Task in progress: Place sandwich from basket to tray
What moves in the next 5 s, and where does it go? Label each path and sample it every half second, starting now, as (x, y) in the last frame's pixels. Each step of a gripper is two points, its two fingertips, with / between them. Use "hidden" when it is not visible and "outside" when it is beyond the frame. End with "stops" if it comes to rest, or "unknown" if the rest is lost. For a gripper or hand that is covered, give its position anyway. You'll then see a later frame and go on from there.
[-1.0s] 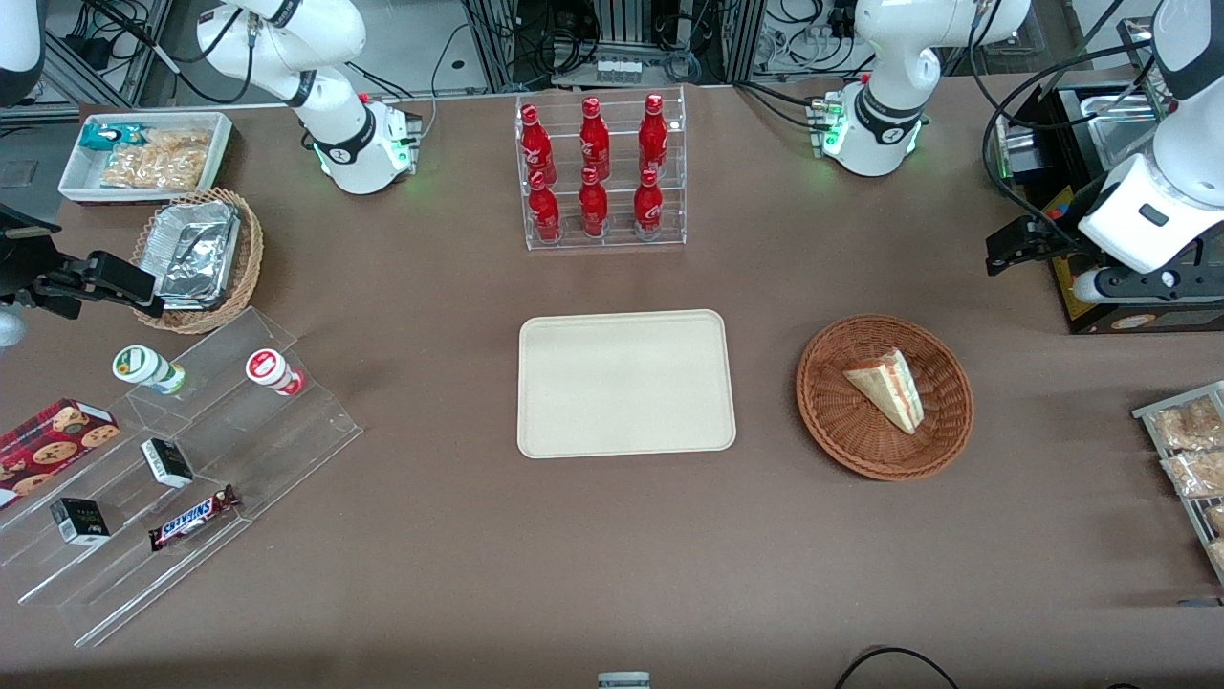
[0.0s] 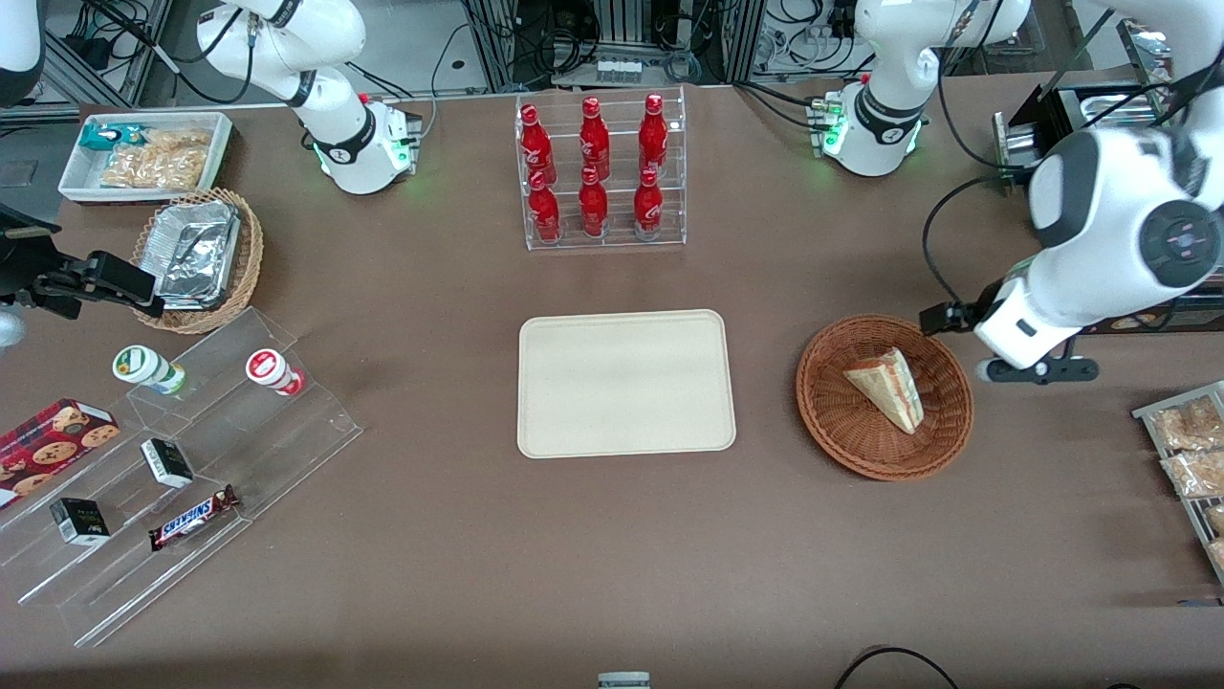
triangular sandwich: (887, 389) (887, 389) (887, 389) (887, 389) (887, 392) (861, 396) (787, 391) (713, 388) (644, 385) (636, 383) (632, 379)
gripper: (929, 328)/(990, 327) (883, 358)/(934, 345) (880, 368)/(920, 337) (869, 383)/(901, 348) (869, 386)/(889, 364) (868, 379)/(874, 373) (775, 373)/(783, 370) (681, 368)/(690, 366) (635, 354)/(643, 353) (620, 356)/(641, 352) (612, 354)/(664, 342)

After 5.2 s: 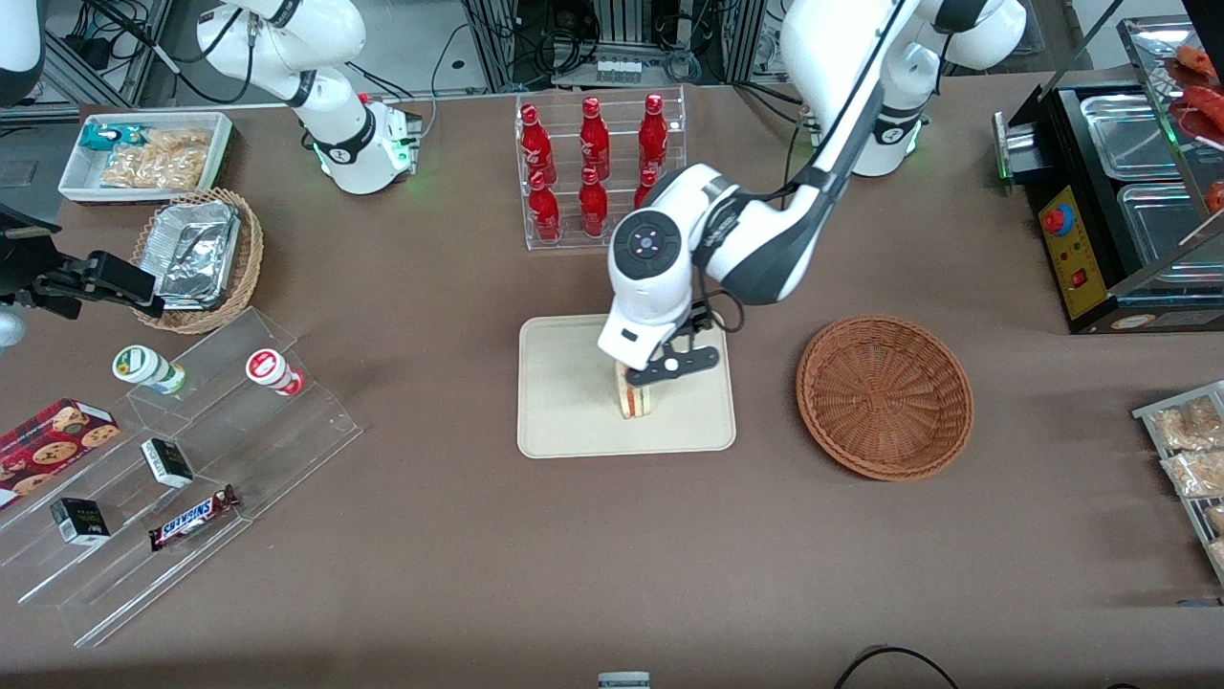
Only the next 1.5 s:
gripper: (635, 351)/(689, 336) (725, 371)/(782, 351) (828, 354)/(889, 336) (920, 293)/(988, 285)

